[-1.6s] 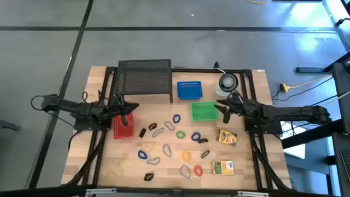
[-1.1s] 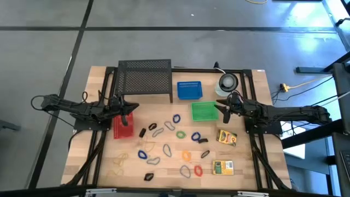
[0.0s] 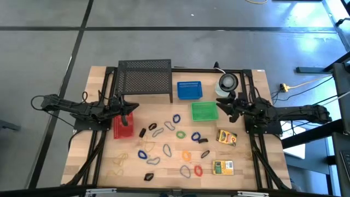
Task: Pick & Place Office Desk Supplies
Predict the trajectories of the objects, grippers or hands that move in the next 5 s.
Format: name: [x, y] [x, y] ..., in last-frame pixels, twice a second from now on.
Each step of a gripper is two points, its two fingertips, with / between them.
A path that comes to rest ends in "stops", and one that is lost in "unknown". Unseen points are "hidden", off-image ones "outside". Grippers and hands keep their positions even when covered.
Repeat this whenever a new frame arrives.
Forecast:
blue hair tie: [177, 118] [177, 118] [177, 118] [177, 118] [177, 118] [177, 118] [177, 118] [177, 118] [177, 118] [177, 118] [184, 120]
robot's left gripper: [139, 105]/[139, 105] [139, 105]/[139, 105] [137, 100]/[137, 100] [136, 100]/[136, 100] [136, 107]/[136, 109] [153, 112]/[152, 118] [173, 119]/[173, 124] [179, 119]/[179, 124] [176, 120]/[176, 125] [176, 121]/[176, 122] [183, 121]/[183, 121]
robot's right gripper: [216, 104]/[216, 99] [220, 103]/[219, 98] [220, 103]/[219, 98] [220, 99]/[220, 95] stops

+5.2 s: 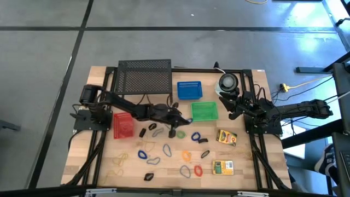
blue hair tie: [189, 120] [190, 109] [190, 99] [190, 86] [191, 86] [192, 90] [192, 92] stops
robot's left gripper: [189, 124]/[189, 124] [191, 122]/[190, 123] [192, 104]/[192, 105] [190, 86]/[191, 87] [191, 87]/[192, 87] [192, 89]/[193, 89] [192, 88]/[193, 90] [198, 90]/[199, 92] [204, 124]/[204, 127] [170, 129]/[170, 132] [154, 126]/[155, 129]
robot's right gripper: [219, 97]/[220, 93] [221, 93]/[221, 89] stops

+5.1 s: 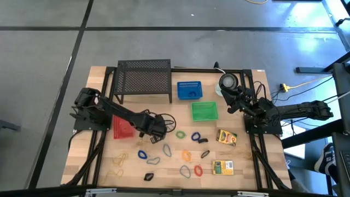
black oval hair tie: hidden hidden hidden [180, 127] [189, 129] [181, 129] hidden hidden hidden hidden hidden
robot's left gripper: [153, 124]/[155, 128] [152, 125]/[154, 128] [154, 127]/[154, 128] [173, 128]/[173, 128] [192, 132]/[192, 132] [185, 134]/[185, 134] [145, 126]/[145, 126] [128, 123]/[129, 123] [124, 126]/[125, 127] stops

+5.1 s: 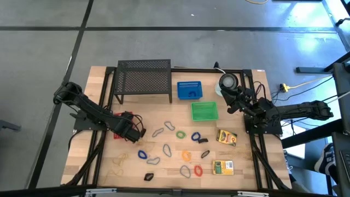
black flattened hair tie: [143, 132] [143, 132] hidden hidden hidden hidden hidden hidden hidden [188, 123] [174, 122]
robot's left gripper: [122, 126]/[123, 127] [124, 124]/[127, 126] [151, 123]/[153, 125] [148, 129]/[151, 133] [143, 128]/[146, 131] [142, 129]/[145, 133] [140, 130]/[143, 134] [142, 131]/[143, 132] [161, 130]/[161, 130] [185, 121]/[185, 121] [183, 122]/[183, 122]

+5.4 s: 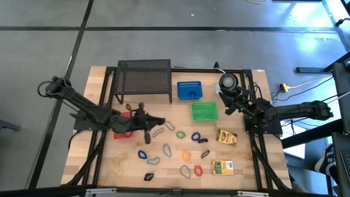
black flattened hair tie: [162, 121] hidden hidden hidden hidden hidden hidden [125, 129] stops
gray hair tie: [158, 132] [158, 132] [158, 132] [158, 132] [158, 132] [158, 132] hidden hidden hidden hidden [181, 128]
robot's left gripper: [163, 120]/[163, 120] [137, 122]/[137, 122] [126, 125]/[126, 125] [123, 125]/[125, 127] [129, 124]/[132, 127] [157, 124]/[159, 128] [160, 128]/[162, 133] [159, 128]/[162, 133] [160, 129]/[161, 130] [168, 126]/[168, 126] [188, 126]/[188, 126]

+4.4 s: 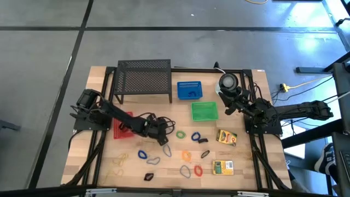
gray hair tie: hidden [182, 129] [177, 127] [173, 126] hidden hidden hidden hidden hidden hidden hidden
robot's left gripper: [166, 128]/[166, 128] [187, 125]/[187, 125] [188, 131]/[188, 131] [172, 121]/[172, 121] [146, 119]/[146, 119] [124, 121]/[124, 121] [123, 122]/[123, 123] [121, 124]/[123, 125] [123, 122]/[126, 123] [143, 119]/[145, 120] [165, 128]/[167, 132]

